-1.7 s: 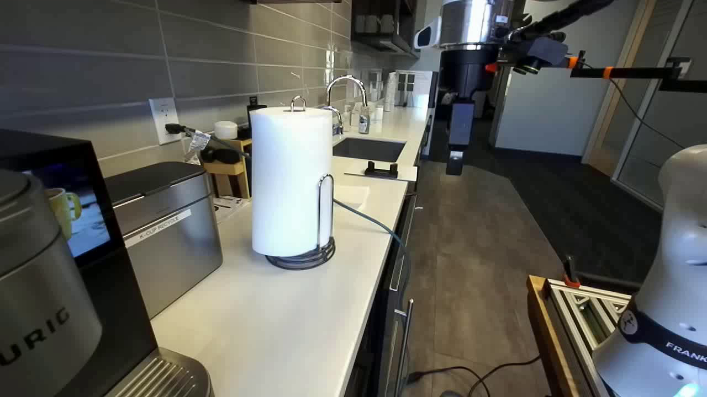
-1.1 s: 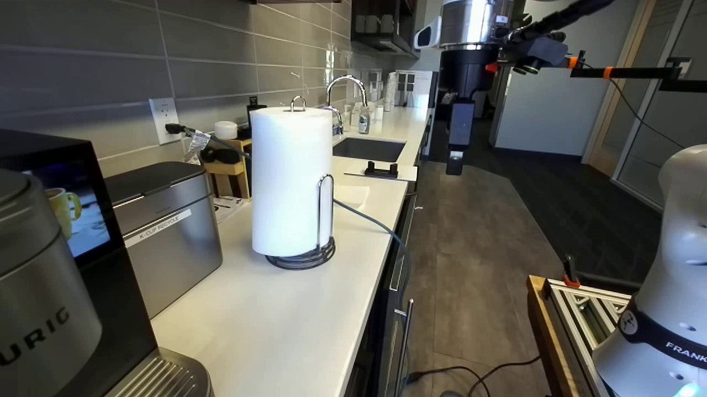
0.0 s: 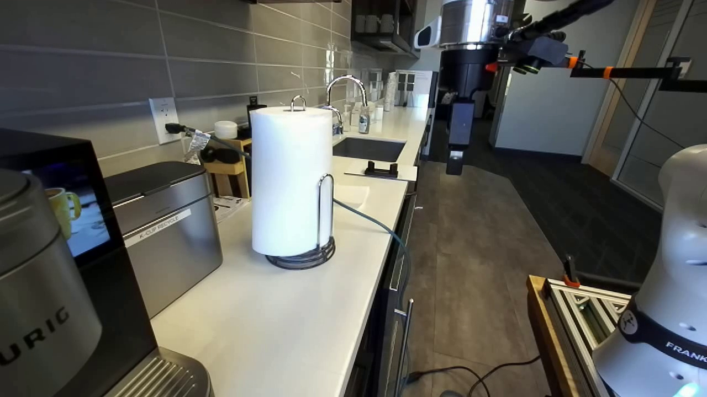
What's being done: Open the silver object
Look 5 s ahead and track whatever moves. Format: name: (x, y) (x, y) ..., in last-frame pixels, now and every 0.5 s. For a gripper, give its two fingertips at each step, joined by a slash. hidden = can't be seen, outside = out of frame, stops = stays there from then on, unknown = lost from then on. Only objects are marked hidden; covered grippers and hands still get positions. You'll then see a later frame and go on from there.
gripper: (453, 158)/(453, 174) (453, 158)/(453, 174) (422, 134)/(425, 152) (363, 112)/(375, 136) (300, 103)/(315, 140) (258, 96)/(269, 136) (247, 92)/(260, 135) (186, 110)/(210, 168) (189, 124)/(209, 183) (199, 164)/(217, 218) (184, 164)/(210, 220)

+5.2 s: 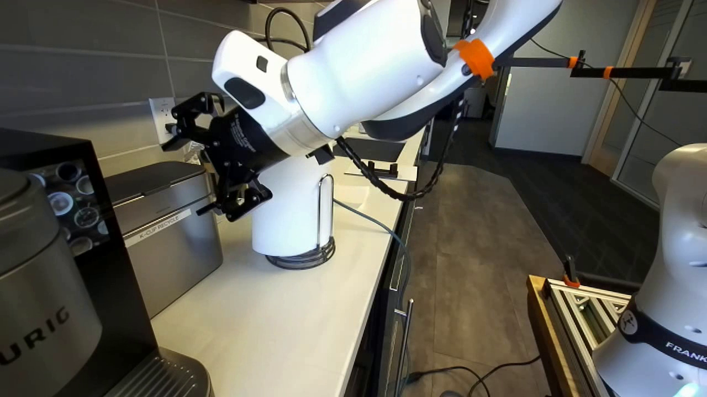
gripper: (170, 152)/(202, 210) (161, 136)/(198, 195) (170, 161)/(193, 215) (172, 153)/(191, 206) (162, 142)/(179, 197) (162, 140)/(179, 196) (163, 127)/(177, 180) (143, 146)/(160, 200) (122, 139)/(147, 195) (125, 137)/(155, 189) (107, 109)/(141, 165)

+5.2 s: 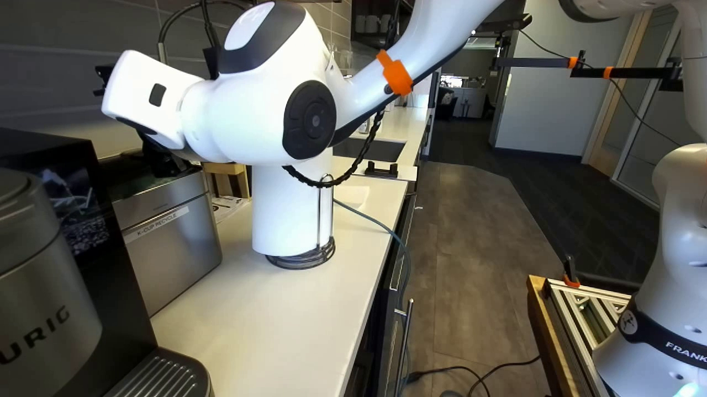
silver bin's hinged lid: (136, 167) (130, 156) (145, 182) (145, 182) (145, 182) (145, 182) (145, 182) (145, 182) (143, 181) (142, 178) (138, 169)
gripper: (100, 93)/(134, 151) (97, 67)/(130, 127) (95, 44)/(126, 107) (88, 66)/(117, 131) (122, 128)/(153, 186) (155, 134)/(187, 184) (158, 134)/(190, 183) (149, 137)/(180, 186) (134, 138)/(165, 188) (124, 128)/(156, 179) (109, 100)/(144, 155)

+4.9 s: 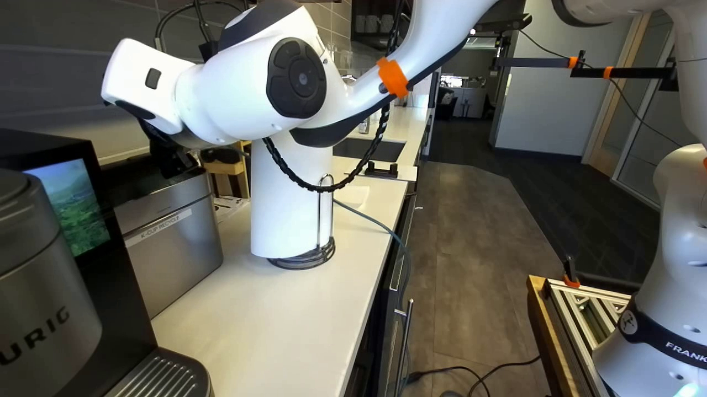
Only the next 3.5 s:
silver bin's hinged lid: (139, 171) (131, 157) (122, 149) (115, 147) stops
gripper: (111, 104)/(146, 158) (103, 85)/(137, 141) (89, 75)/(123, 130) (73, 73)/(108, 128) (65, 75)/(101, 129) (32, 65)/(72, 126) (64, 72)/(95, 133) (111, 63)/(140, 128)

